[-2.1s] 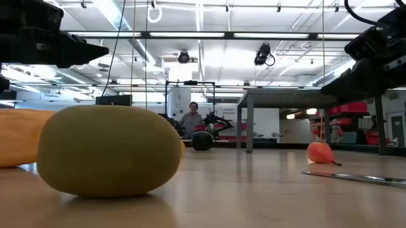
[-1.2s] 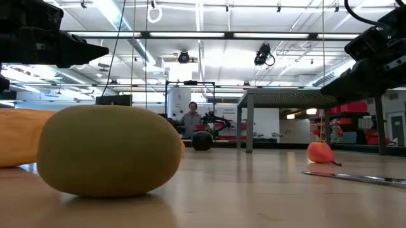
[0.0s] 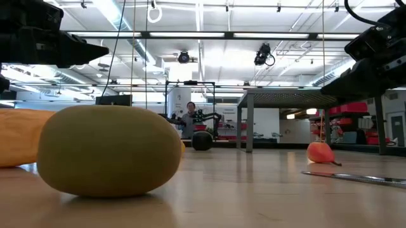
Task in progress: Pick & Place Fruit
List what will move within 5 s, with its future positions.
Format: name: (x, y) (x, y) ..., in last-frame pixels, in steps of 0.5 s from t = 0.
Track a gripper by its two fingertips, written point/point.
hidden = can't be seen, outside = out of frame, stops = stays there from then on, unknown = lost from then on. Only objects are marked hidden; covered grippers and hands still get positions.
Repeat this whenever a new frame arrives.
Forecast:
robot's left gripper: (107, 52)/(107, 52) (107, 52)/(107, 52) (107, 52)/(107, 52) (107, 52)/(107, 52) (107, 52)/(107, 52) (108, 46)/(107, 45) (108, 46)/(107, 46) (108, 45)/(107, 45) (109, 47)/(108, 46) (110, 56)/(109, 55) (133, 69)/(133, 67)
robot's right gripper: (323, 91)/(323, 91) (323, 91)/(323, 91) (323, 91)/(323, 91) (323, 91)/(323, 91) (323, 91)/(323, 91) (323, 91)/(323, 91) (323, 91)/(323, 91) (321, 87)/(321, 87) (316, 58)/(316, 58) (309, 36)/(309, 36) (299, 18)/(299, 18)

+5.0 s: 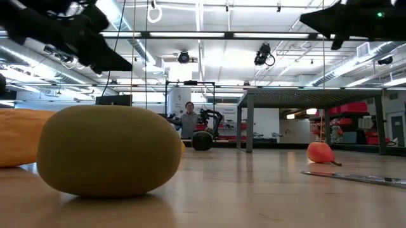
teal collapsible bowl: hidden hidden hidden hidden hidden (155, 121) (160, 106) (166, 88) (171, 71) (169, 58) (169, 56)
robot's left gripper: (133, 69)/(133, 67) (139, 98)/(141, 97) (137, 111)/(140, 112) (131, 129)/(133, 132) (133, 130)/(133, 130) (138, 121)/(138, 121) (145, 111)/(145, 111) (140, 95)/(139, 95) (124, 79)/(123, 79) (119, 71)/(118, 71) (119, 64)/(118, 64)
robot's right gripper: (299, 18)/(299, 18) (283, 21)/(284, 22) (282, 12)/(284, 15) (282, 10)/(283, 14) (282, 10)/(283, 14) (281, 12)/(282, 15) (251, 31)/(252, 34) (212, 44)/(216, 49) (225, 29)/(217, 33) (238, 47)/(226, 44) (232, 77)/(217, 69)

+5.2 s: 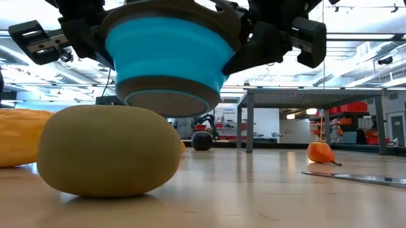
teal collapsible bowl: (169, 56) (173, 55) (178, 55) (178, 52) (176, 56) (181, 58) (189, 46) (225, 45) (276, 57) (300, 64) (309, 66)
robot's left gripper: (122, 65)/(119, 67) (137, 64)/(130, 67) (153, 62)/(132, 70) (155, 44)/(132, 50) (170, 34)/(147, 37) (171, 19)/(156, 14) outside (149, 23)/(146, 18) (146, 41)/(144, 38) (144, 46)/(142, 44) (143, 47)/(142, 45)
robot's right gripper: (224, 71)/(214, 64) (220, 59)/(217, 58) (211, 66)/(209, 64) (209, 67)/(207, 65) (203, 76)/(201, 75) (204, 78)/(203, 76) (201, 65)/(201, 63) (234, 44)/(234, 43) (285, 59)/(284, 58) (303, 56)/(303, 56) (310, 59)/(311, 59)

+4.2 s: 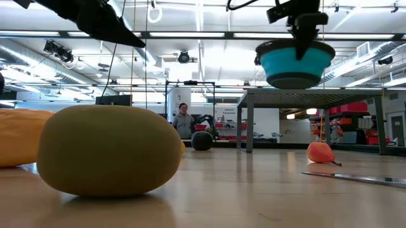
teal collapsible bowl: (295, 63) (304, 65) (312, 67) (319, 68) (318, 68) (315, 69) (316, 73) (318, 76) stops
robot's left gripper: (144, 45)/(143, 44) (143, 47)/(142, 45) (144, 47)/(142, 44) (141, 51)/(139, 49) (141, 52)/(139, 49) (140, 53)/(138, 50) (139, 55)/(137, 52) (139, 55)/(137, 52) (139, 55)/(137, 52) (139, 55)/(137, 52) (148, 64)/(148, 62)
robot's right gripper: (298, 60)/(298, 60) (308, 55)/(308, 55) (311, 61)/(312, 61) (309, 65)/(310, 65) (309, 65)/(310, 65) (308, 63)/(308, 63) (316, 75)/(316, 75) (316, 75)/(317, 75) (314, 73)/(316, 73) (303, 60)/(306, 61) (261, 35)/(262, 43)

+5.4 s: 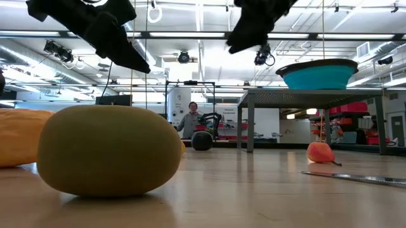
dark avocado: (202, 141) (202, 141) (202, 141) (202, 141) (202, 141) (206, 141) (212, 141) (218, 142) (218, 141) (211, 114) (238, 66)
robot's left gripper: (149, 70)/(148, 67) (159, 51)/(157, 37) (164, 51)/(161, 37) (163, 54)/(161, 43) (160, 64)/(157, 54) (158, 70)/(153, 59) (154, 76)/(150, 65) (155, 75)/(150, 65) (155, 74)/(150, 66) (156, 72)/(151, 63) (152, 80)/(147, 71)
robot's right gripper: (227, 46)/(229, 53) (202, 71)/(208, 74) (194, 99)/(201, 99) (188, 118)/(199, 117) (190, 131)/(201, 128) (192, 139)/(202, 134) (196, 143)/(206, 138) (203, 148)/(213, 144) (203, 151)/(213, 149) (192, 125)/(201, 124) (222, 64)/(231, 64)

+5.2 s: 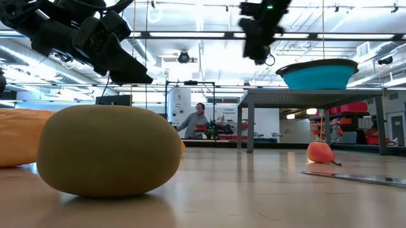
dark avocado: (258, 51) (301, 42) hidden hidden hidden hidden hidden hidden hidden hidden hidden
red-orange pear: (320, 153) (320, 153) (320, 153) (320, 153) (320, 153) (320, 153) (320, 153) (320, 153) (322, 153) (321, 147) (308, 111)
robot's left gripper: (151, 80)/(146, 71) (153, 77)/(149, 67) (153, 77)/(149, 68) (153, 77)/(149, 68) (153, 79)/(149, 70) (154, 77)/(150, 68) (154, 78)/(151, 69) (154, 88)/(151, 82) (159, 92)/(157, 86) stops
robot's right gripper: (244, 57)/(253, 56) (285, 48)/(297, 46) (295, 60)/(308, 55) (272, 49)/(285, 51) (284, 46)/(282, 61) (297, 77)/(289, 91) (317, 125)/(304, 126) (326, 154)/(315, 148) (322, 163)/(315, 155) (321, 161)/(316, 155) (302, 97)/(301, 95)

